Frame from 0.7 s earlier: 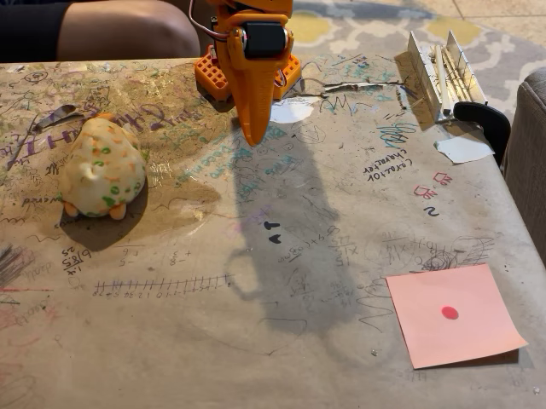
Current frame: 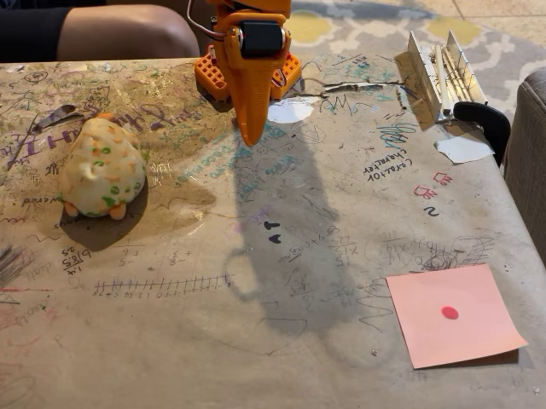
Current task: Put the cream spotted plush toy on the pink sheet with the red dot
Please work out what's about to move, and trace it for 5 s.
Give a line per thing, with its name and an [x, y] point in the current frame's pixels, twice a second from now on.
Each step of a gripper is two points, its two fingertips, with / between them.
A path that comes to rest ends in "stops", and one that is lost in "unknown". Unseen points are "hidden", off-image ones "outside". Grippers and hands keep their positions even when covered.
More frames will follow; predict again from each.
cream spotted plush toy: [103, 168] [103, 168] [103, 168] [103, 168] [105, 168] [113, 167] [112, 170] [131, 165] [251, 27] hidden hidden
orange robot gripper: [250, 146]/[251, 142] [143, 110]/[160, 107] [67, 93]/[101, 89] [82, 140]/[131, 126] [56, 167]/[115, 145] [78, 178]/[133, 148] [82, 184]/[122, 153] [119, 159]/[136, 139] outside outside outside

